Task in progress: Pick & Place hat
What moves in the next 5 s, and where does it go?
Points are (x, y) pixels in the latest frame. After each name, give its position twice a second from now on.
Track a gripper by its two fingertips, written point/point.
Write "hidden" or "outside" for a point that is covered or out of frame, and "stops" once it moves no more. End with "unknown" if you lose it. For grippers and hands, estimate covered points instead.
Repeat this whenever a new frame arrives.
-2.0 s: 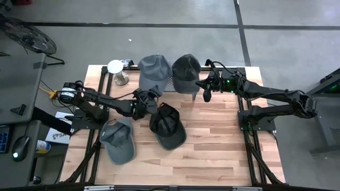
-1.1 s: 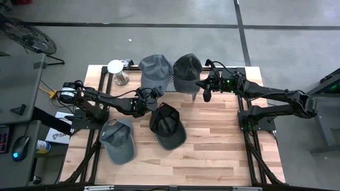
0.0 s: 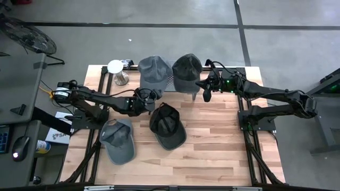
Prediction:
robot's left gripper: (156, 94)/(160, 90) (158, 97)/(162, 93) (157, 98)/(162, 95) (155, 106)/(160, 105) (153, 114)/(158, 114) (150, 117)/(154, 117) (145, 110)/(149, 111) (144, 108)/(148, 110) (146, 113)/(149, 117) (148, 117)/(152, 121) (148, 115)/(152, 119)
robot's right gripper: (195, 83)/(195, 83) (195, 83)/(195, 83) (195, 84)/(195, 84) (196, 83)/(196, 83) (189, 86)/(189, 86) (174, 97)/(174, 97) (178, 100)/(177, 96) (177, 107)/(176, 102) (181, 113)/(182, 109) (186, 128)/(188, 126) (183, 131)/(185, 129)

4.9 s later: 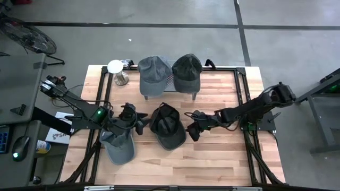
charcoal baseball cap: (168, 126) (167, 125) (166, 125) (165, 125) (165, 126) (169, 128) (178, 111) (181, 100) (193, 133) (212, 117) (216, 100)
robot's left gripper: (148, 115)/(152, 119) (148, 115)/(152, 119) (148, 116)/(152, 121) (148, 116)/(152, 120) (148, 115)/(152, 119) (151, 109)/(154, 110) (150, 103)/(153, 103) (156, 106)/(158, 107) (160, 110)/(162, 111) (170, 107)/(169, 110) (173, 93)/(169, 94)
robot's right gripper: (185, 131)/(187, 128) (181, 133)/(183, 131) (182, 133)/(184, 131) (179, 132)/(181, 130) (177, 135)/(177, 134) (184, 130)/(184, 130) (198, 111)/(198, 111) (203, 99)/(203, 99) (202, 114)/(201, 114) (207, 104)/(207, 104) (204, 92)/(204, 92)

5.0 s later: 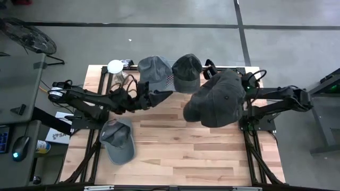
charcoal baseball cap: (216, 100) (209, 102) (203, 104) (192, 101) (199, 102) (198, 104) (193, 76) (190, 59) (190, 52) (188, 47) (186, 46)
robot's left gripper: (173, 93)/(169, 94) (174, 89)/(168, 90) (174, 95)/(168, 95) (172, 97)/(167, 97) (169, 99)/(169, 99) (168, 99)/(168, 99) (170, 86)/(170, 87) (171, 74)/(171, 74) (172, 64)/(172, 64) (170, 57)/(170, 57) (170, 57)/(170, 57)
robot's right gripper: (204, 92)/(204, 92) (197, 90)/(197, 89) (188, 86)/(187, 86) (181, 82)/(181, 82) (179, 82)/(178, 81) (177, 63)/(174, 57) (206, 43)/(203, 35) (216, 48)/(215, 42) (216, 48)/(215, 42) (217, 50)/(217, 44) (201, 52)/(203, 47)

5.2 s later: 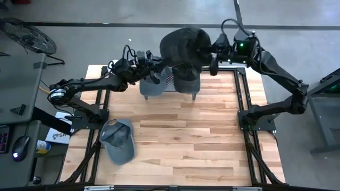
charcoal baseball cap: (186, 47) (187, 47) (187, 47) (186, 47) (185, 47) (186, 49) (188, 54) (188, 57) (187, 60) (188, 57) (187, 53)
robot's left gripper: (170, 58)/(171, 58) (171, 59)/(171, 59) (171, 59)/(171, 59) (171, 59)/(171, 59) (171, 59)/(171, 59) (171, 61)/(171, 61) (172, 64)/(172, 64) (172, 67)/(172, 67) (174, 69)/(174, 69) (172, 66)/(172, 66) (171, 61)/(171, 61)
robot's right gripper: (198, 55)/(200, 49) (197, 54)/(199, 46) (197, 54)/(199, 45) (196, 50)/(197, 44) (195, 50)/(196, 47) (199, 52)/(204, 42) (205, 53)/(208, 45) (198, 61)/(199, 54) (199, 68)/(194, 61) (206, 58)/(204, 51) (203, 57)/(205, 50)

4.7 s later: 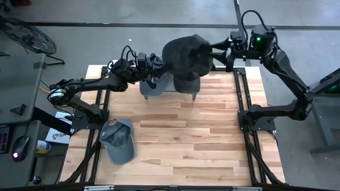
charcoal baseball cap: (188, 55) (186, 52) (184, 50) (184, 49) (185, 48) (187, 46) (187, 46) (186, 46) (185, 49) (186, 53) (186, 51)
robot's left gripper: (172, 64)/(172, 64) (172, 60)/(172, 60) (172, 59)/(172, 60) (172, 60)/(172, 60) (172, 60)/(172, 60) (172, 58)/(172, 58) (172, 58)/(172, 58) (172, 57)/(172, 58) (173, 59)/(173, 59) stops
robot's right gripper: (208, 54)/(210, 46) (201, 57)/(203, 51) (194, 56)/(195, 50) (191, 57)/(192, 51) (193, 51)/(195, 44) (204, 42)/(206, 35) (206, 39)/(210, 31) (208, 37)/(212, 29) (201, 48)/(201, 40) (197, 57)/(193, 49) (198, 57)/(194, 51)

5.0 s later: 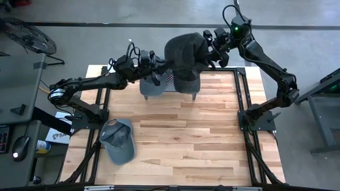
charcoal baseball cap: (186, 51) (189, 54) (190, 50) (191, 46) (187, 41) (184, 36) (179, 32) (178, 30) (178, 29) (179, 31) (180, 31)
robot's left gripper: (173, 61)/(173, 61) (174, 63)/(174, 63) (170, 55)/(170, 55) (169, 51)/(169, 51) (170, 52)/(170, 52) (168, 49)/(168, 49) (166, 46)/(166, 46) (163, 43)/(164, 43) (164, 44)/(165, 44) (166, 46)/(166, 46) (166, 46)/(167, 46)
robot's right gripper: (198, 57)/(194, 51) (203, 51)/(203, 51) (213, 53)/(213, 53) (214, 49)/(213, 49) (219, 35)/(217, 31) (221, 33)/(219, 25) (208, 39)/(208, 30) (201, 39)/(203, 31) (198, 38)/(202, 30) (195, 40)/(197, 32) (195, 38)/(196, 33)

